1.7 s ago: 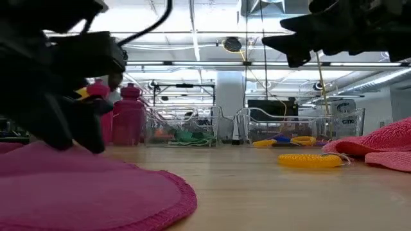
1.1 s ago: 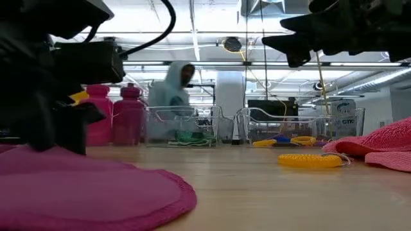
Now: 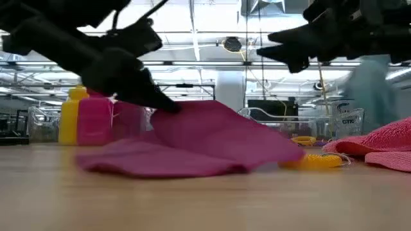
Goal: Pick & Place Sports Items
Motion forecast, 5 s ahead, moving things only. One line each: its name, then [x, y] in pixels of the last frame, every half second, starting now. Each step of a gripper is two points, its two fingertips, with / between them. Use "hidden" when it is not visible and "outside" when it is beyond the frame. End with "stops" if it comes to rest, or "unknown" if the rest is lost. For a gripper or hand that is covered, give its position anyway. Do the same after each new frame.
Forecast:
magenta cloth: [191, 142] [197, 136] [199, 132] [200, 129] [204, 127] [201, 129] [192, 131] [180, 135] [174, 138] [170, 138] [165, 139]
left gripper: [178, 112]/[180, 109] [177, 105]/[179, 102] [176, 100]/[178, 96] [177, 94]/[179, 91] [179, 91]/[181, 88] [173, 97]/[175, 94] [158, 105]/[160, 102] [142, 113]/[144, 109] [132, 122]/[134, 118] [122, 106]/[133, 103] [117, 101]/[135, 99]
right gripper: [268, 37]/[256, 52] [251, 74]/[247, 85] [244, 99]/[245, 108] [248, 104]/[251, 112] [245, 109]/[250, 114] [226, 117]/[230, 117] [208, 122]/[211, 120] [195, 129]/[198, 127] [178, 129]/[182, 127] [176, 129]/[179, 126] [175, 121]/[179, 119]

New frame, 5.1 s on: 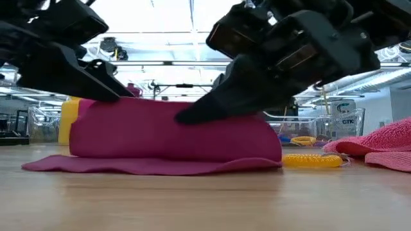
magenta cloth: [164, 139] [155, 160] [153, 164] [153, 164] [153, 164] [153, 164] [153, 164] [153, 164] [153, 164] [103, 158] [93, 158]
left gripper: [117, 101]/[136, 99] [116, 78]/[143, 88] [120, 86]/[153, 90] [125, 100]/[165, 95] [131, 115]/[176, 101] [133, 125]/[185, 110] [134, 134]/[193, 121] [126, 147]/[188, 138] [117, 161]/[179, 158] [86, 158]/[143, 157] [92, 160]/[134, 157]
right gripper: [175, 119]/[179, 117] [174, 94]/[166, 111] [197, 84]/[183, 99] [226, 78]/[207, 85] [256, 72]/[231, 71] [269, 76]/[262, 64] [279, 81]/[294, 58] [281, 82]/[300, 56] stops

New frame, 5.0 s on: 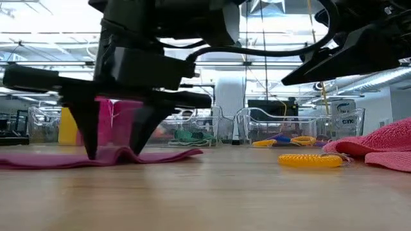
magenta cloth: [93, 158] [118, 124] [143, 91] [157, 67] [193, 55] [200, 75] [201, 101] [201, 117] [199, 126] [195, 131] [194, 133]
left gripper: [92, 160]/[134, 157] [116, 116]/[140, 111] [141, 71]/[146, 66] [152, 53]/[156, 49] [186, 47]/[188, 44] [193, 66]/[195, 64] [197, 92]/[199, 89] [198, 108]/[201, 105] [196, 116]/[199, 113] [190, 123]/[195, 120] [189, 118]/[195, 115]
right gripper: [281, 82]/[300, 56] [281, 81]/[300, 56] [281, 81]/[300, 56] [279, 78]/[299, 53] [277, 74]/[298, 51] stops

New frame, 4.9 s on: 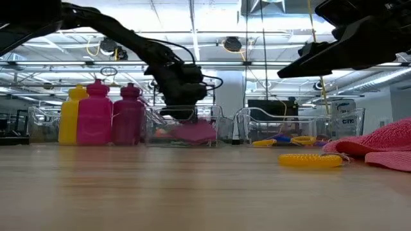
yellow coil wristband with key ring: [311, 160] [311, 160] [311, 160] [311, 160] [311, 160] [311, 160] [311, 160] [311, 160] [297, 138] [261, 82] [267, 71]
left gripper: [189, 125]/[196, 123] [185, 90]/[190, 85] [181, 56]/[184, 47] [158, 28]/[160, 26] [152, 14]/[170, 34] [110, 3]/[133, 16] [103, 0]/[125, 6] [103, 1]/[123, 9] [101, 1]/[122, 13] stops
right gripper: [277, 74]/[298, 51] [277, 74]/[298, 51] [277, 74]/[298, 51] [277, 74]/[298, 51] [277, 74]/[298, 51] [292, 38]/[273, 50] [288, 120]/[259, 119] [291, 152]/[270, 147] [283, 135]/[271, 132] [255, 78]/[251, 75] [267, 68]/[264, 65]

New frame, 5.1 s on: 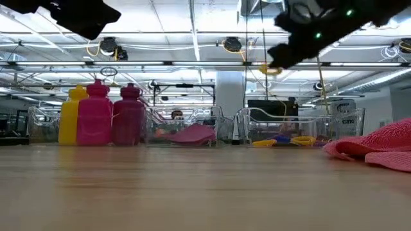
yellow coil wristband with key ring: [270, 71] [287, 112] [288, 120] [288, 129] [289, 138] stops
left gripper: [101, 3]/[121, 15] [100, 8]/[119, 22] [100, 7]/[120, 21] [101, 7]/[121, 21] [101, 6]/[122, 21] [103, 4]/[124, 16] [106, 4]/[127, 16] [137, 1]/[161, 16] [186, 13]/[202, 37] [194, 10]/[209, 38] [195, 10]/[210, 38]
right gripper: [271, 68]/[268, 65] [288, 110]/[285, 107] [288, 80]/[282, 84] [289, 50]/[278, 60] [290, 20]/[275, 37] [304, 3]/[291, 6] [299, 0]/[284, 14] [295, 0]/[278, 21] stops

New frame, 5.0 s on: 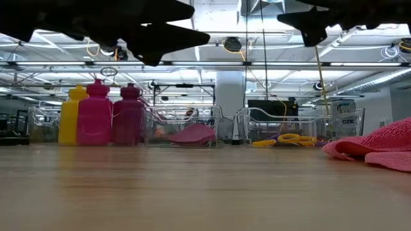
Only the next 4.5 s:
coral pink towel: [380, 145] [380, 145] [380, 145] [380, 145] [380, 145] [380, 146] [380, 148] [378, 148] [376, 149] [364, 143]
left gripper: [195, 10]/[210, 38] [193, 9]/[210, 37] [197, 13]/[212, 40] [201, 18]/[213, 43] [203, 21]/[215, 45] [202, 22]/[215, 46] [202, 22]/[215, 46] [202, 23]/[214, 47] stops
right gripper: [295, 0]/[278, 19] [308, 0]/[293, 0] [341, 34]/[329, 16] [373, 69]/[365, 33] [392, 89]/[386, 42] outside outside outside [410, 141]/[410, 139] [393, 123]/[385, 119]

